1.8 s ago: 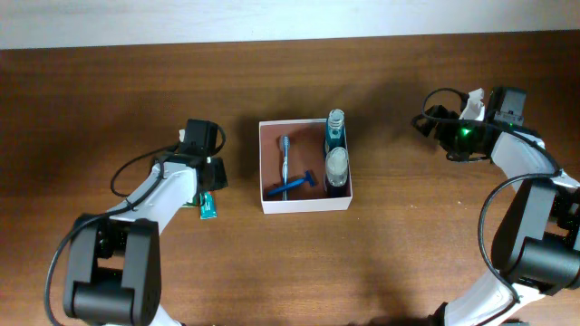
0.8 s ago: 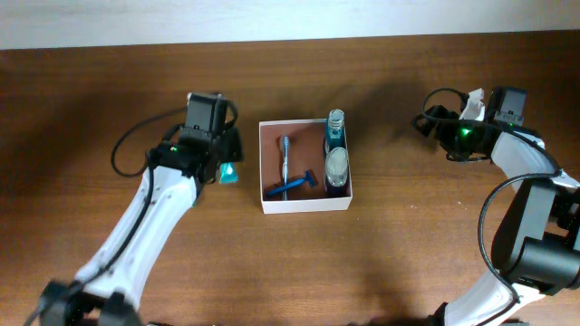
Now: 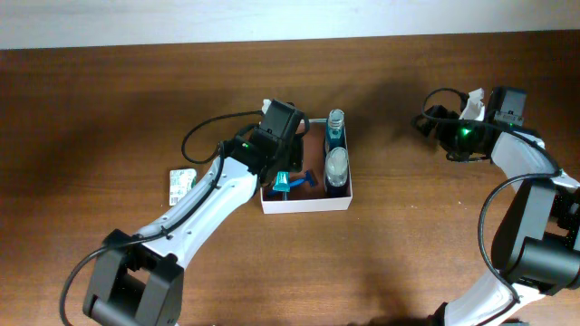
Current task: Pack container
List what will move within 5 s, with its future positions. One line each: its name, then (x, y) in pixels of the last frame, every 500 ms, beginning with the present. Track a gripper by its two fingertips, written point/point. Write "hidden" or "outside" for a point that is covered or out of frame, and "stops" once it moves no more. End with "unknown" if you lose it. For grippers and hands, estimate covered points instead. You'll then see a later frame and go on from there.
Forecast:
toothpaste tube: (284, 168) (284, 172) (284, 176) (300, 181) stops
green and white soap box: (183, 187) (183, 187) (183, 187) (183, 187) (183, 187) (185, 187) (187, 186) (188, 186) (217, 146) (245, 151) (274, 155)
robot's left gripper: (284, 149)/(287, 149) (284, 159)/(287, 159) (282, 161)/(289, 161) (260, 139)/(271, 140) (171, 146)/(195, 143) (167, 182)/(207, 176) (177, 188)/(202, 185) (182, 185)/(200, 182) (206, 148)/(224, 145) (277, 134)/(296, 136) (291, 150)/(309, 151)

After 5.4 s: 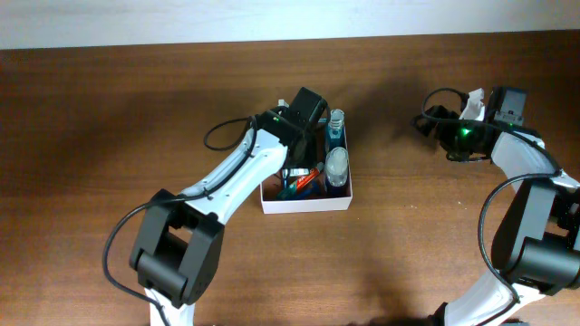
robot's left gripper: (287, 156)/(305, 156) (283, 157)/(300, 157) (282, 162)/(296, 161) (276, 132)/(297, 133) (137, 129)/(181, 113) (116, 133)/(160, 114) stops
robot's right gripper: (413, 122)/(438, 141) (413, 122)/(438, 141) (413, 122)/(438, 141) (413, 122)/(438, 141) (413, 122)/(438, 141) (413, 122)/(438, 141) (413, 122)/(438, 141) (389, 85)/(425, 86) (396, 191)/(442, 144) (384, 211)/(427, 172) (403, 195)/(450, 177)

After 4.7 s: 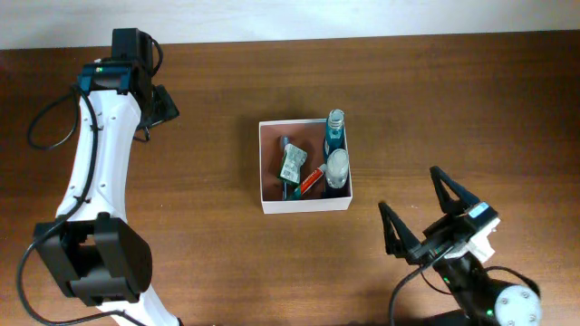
robot's left gripper: (116, 134)/(160, 114) (116, 134)/(160, 114) (116, 134)/(160, 114) (116, 134)/(160, 114) (116, 134)/(160, 114) (116, 134)/(160, 114) (119, 167)/(164, 148) (117, 232)/(160, 205) (132, 220)/(169, 198) (138, 227)/(176, 207) (130, 218)/(177, 207)
robot's right gripper: (383, 201)/(427, 171) (408, 193)/(456, 179) (392, 196)/(441, 183) (385, 204)/(431, 192) stops

